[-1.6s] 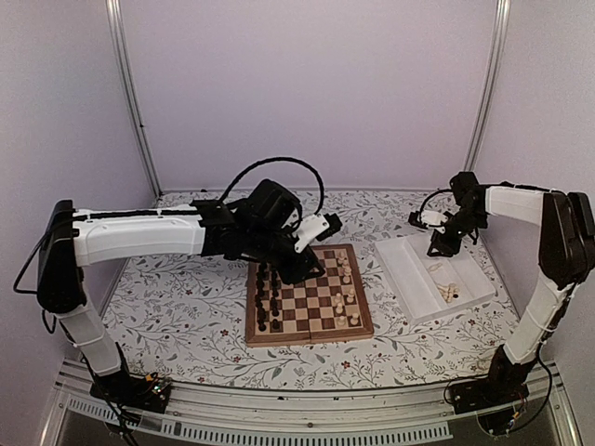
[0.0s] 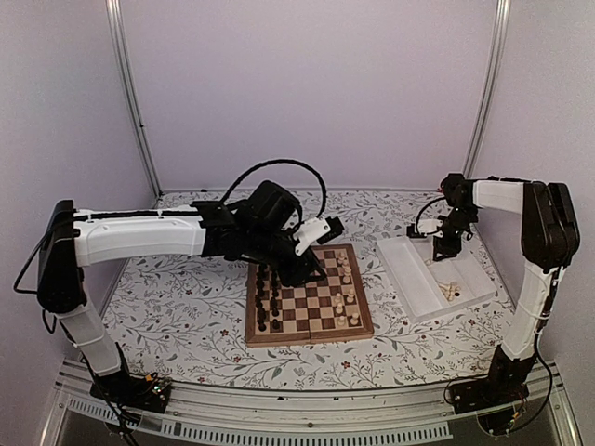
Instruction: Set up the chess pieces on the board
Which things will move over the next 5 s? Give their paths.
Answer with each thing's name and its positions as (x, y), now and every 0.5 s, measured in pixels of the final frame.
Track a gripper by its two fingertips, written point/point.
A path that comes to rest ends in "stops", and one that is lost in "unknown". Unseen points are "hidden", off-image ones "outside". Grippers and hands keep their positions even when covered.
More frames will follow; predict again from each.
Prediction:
cream chess pawn: (430, 264) (430, 264) (431, 268) (419, 246) (395, 248) (391, 253) (383, 254) (345, 256) hidden hidden hidden
cream chess pawn: (434, 265) (432, 267) (434, 269) (423, 249) (398, 253) (393, 257) (388, 257) (383, 264) (386, 269) (391, 265) (391, 264)
robot's left gripper: (318, 265)/(324, 277) (317, 270)/(323, 282) (320, 270)/(326, 282) (346, 235)/(357, 243) (378, 241)/(388, 244) (384, 242)/(392, 245) (383, 244)/(384, 244) (339, 233)/(341, 234) (323, 266)/(325, 268) (336, 270)/(338, 271) (339, 279)/(341, 281)
robot's right gripper: (436, 259)/(436, 245) (437, 268)/(436, 257) (439, 271)/(439, 268) (442, 252)/(442, 248) (399, 260)/(399, 257) (395, 263)/(395, 259) (393, 263)/(393, 260) (386, 278)/(386, 275) (392, 275)/(393, 272) (395, 270)/(396, 267) (395, 270)/(396, 267)

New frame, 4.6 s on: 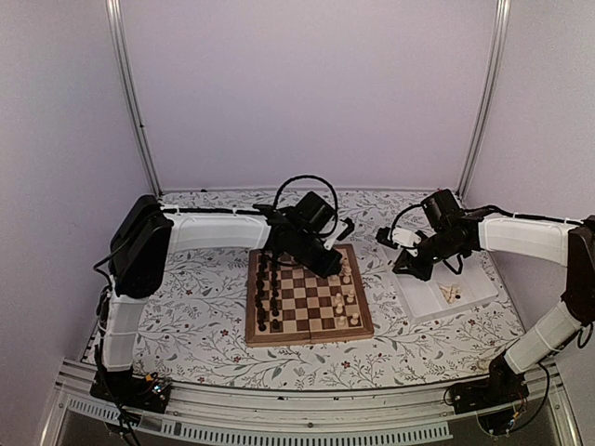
cream chess pawn: (391, 264) (391, 264) (391, 264) (391, 264) (381, 255) (375, 249) hidden hidden hidden (367, 211) (376, 197)
robot's left gripper: (336, 270)/(338, 272) (339, 279)/(341, 281) (340, 282)/(342, 284) (340, 283)/(342, 285) (331, 272)/(339, 278) (351, 237)/(361, 242) (365, 243)/(372, 245) (364, 248)/(370, 250) (362, 253)/(365, 254) (355, 203)/(358, 204) (364, 194)/(367, 194)
robot's right gripper: (395, 270)/(396, 267) (395, 270)/(396, 267) (395, 270)/(396, 267) (395, 270)/(396, 267) (392, 271)/(393, 267) (373, 252)/(374, 249) (370, 261)/(370, 257) (370, 259)/(370, 255) (370, 258)/(371, 243) (383, 182)/(383, 179) (382, 190)/(375, 195)

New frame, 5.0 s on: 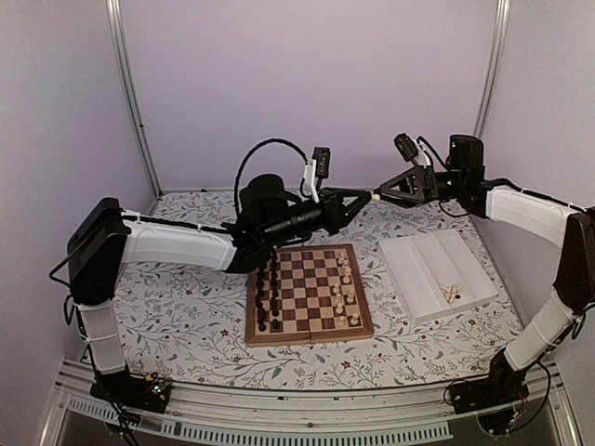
cream chess pawn: (376, 197) hidden hidden hidden (337, 206) (333, 252) (329, 265) (328, 271) (331, 276) (333, 281) (337, 281)
robot's left gripper: (364, 194)/(367, 194) (367, 187)/(370, 188) (369, 184)/(372, 185) (354, 193)/(363, 196) (264, 170)/(276, 174) (238, 179)/(251, 182) (234, 173)/(247, 177) stops
robot's right gripper: (382, 190)/(375, 195) (379, 192)/(375, 195) (379, 191)/(377, 192) (381, 172)/(380, 172) (346, 204)/(348, 201) (338, 252)/(339, 249) (331, 269)/(331, 266) (334, 271)/(335, 267) (336, 276)/(336, 272) (337, 279)/(337, 275) (337, 281)/(338, 273)

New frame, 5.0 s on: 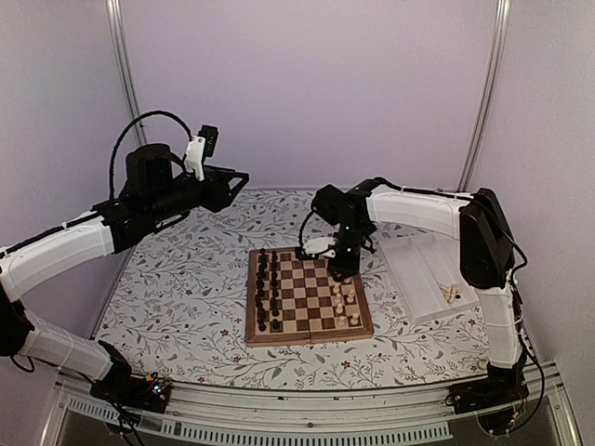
cream chess piece: (444, 289) (444, 289) (444, 289) (444, 289) (444, 289) (442, 279) (430, 259) (403, 254) (390, 262) (387, 267) (383, 269)
robot's left gripper: (235, 174)/(248, 178) (236, 175)/(248, 179) (251, 191)/(262, 196) (257, 198)/(267, 203) (258, 198)/(268, 203) (263, 204)/(273, 208) (317, 225)/(326, 231) (369, 244)/(379, 247) (386, 256)/(394, 259) (389, 255)/(392, 256) (375, 256)/(378, 258)
robot's right gripper: (337, 281)/(338, 273) (327, 277)/(329, 266) (394, 237)/(400, 227) (444, 277)/(448, 272) (443, 289)/(447, 284) (445, 289)/(447, 286) (435, 263)/(437, 260) (400, 263)/(401, 259) (391, 267)/(391, 263) (390, 268)/(390, 264) (406, 259)/(409, 242)

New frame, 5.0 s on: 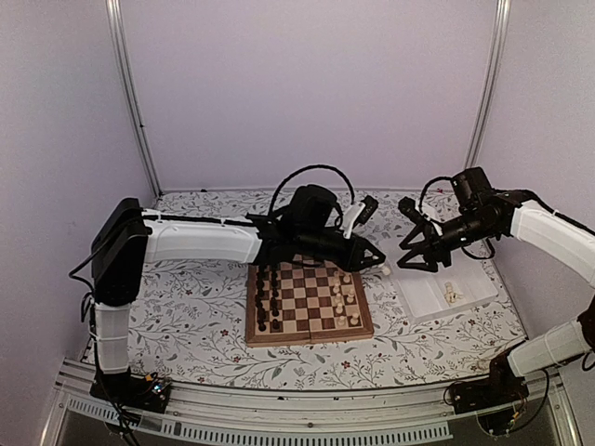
cream chess piece: (385, 269) (367, 273) (350, 277) (349, 282) stops
robot's left gripper: (379, 257)/(382, 258) (351, 257)/(354, 260) (349, 266)/(353, 268) (351, 268)/(355, 271) (349, 277)/(353, 280) (351, 275)/(355, 278) (348, 277)/(356, 283) (344, 253)/(355, 262) (339, 226)/(351, 236) (341, 231)/(353, 241) (346, 235)/(358, 244)
robot's right gripper: (400, 264)/(402, 247) (412, 262)/(420, 245) (412, 261)/(421, 244) (409, 266)/(423, 243) (409, 267)/(422, 243) (409, 268)/(422, 245) (409, 268)/(422, 245) (425, 231)/(446, 209) (446, 274)/(454, 268) (449, 293)/(455, 289) (448, 292)/(451, 290)

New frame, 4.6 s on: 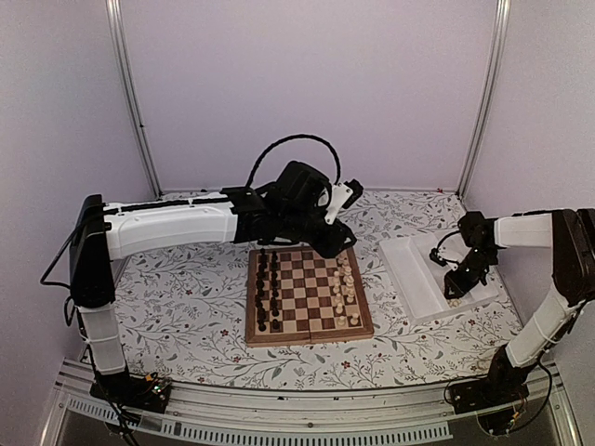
cream chess piece: hidden hidden (440, 255) (423, 248) hidden hidden (412, 264) (415, 252) (406, 248) (359, 209) hidden
cream chess piece: (452, 301) (451, 288) (439, 265) hidden hidden hidden (419, 269) (423, 259) (422, 260) (432, 257) (434, 251)
robot's left gripper: (341, 232)/(354, 242) (351, 237)/(363, 246) (387, 237)/(397, 242) (406, 239)/(415, 241) (412, 246)/(420, 247) (419, 248)/(420, 248) (406, 254)/(407, 254) (409, 244)/(410, 244) (405, 245)/(406, 245) (348, 198)/(350, 199) (329, 217)/(331, 217)
robot's right gripper: (448, 296)/(454, 292) (449, 280)/(452, 278) (441, 262)/(443, 259) (426, 255)/(427, 251) (419, 256)/(420, 252) (418, 258)/(420, 250) (420, 265)/(426, 250) (420, 273)/(423, 262) (421, 269)/(422, 266) (431, 267)/(432, 265) (434, 261)/(435, 259)

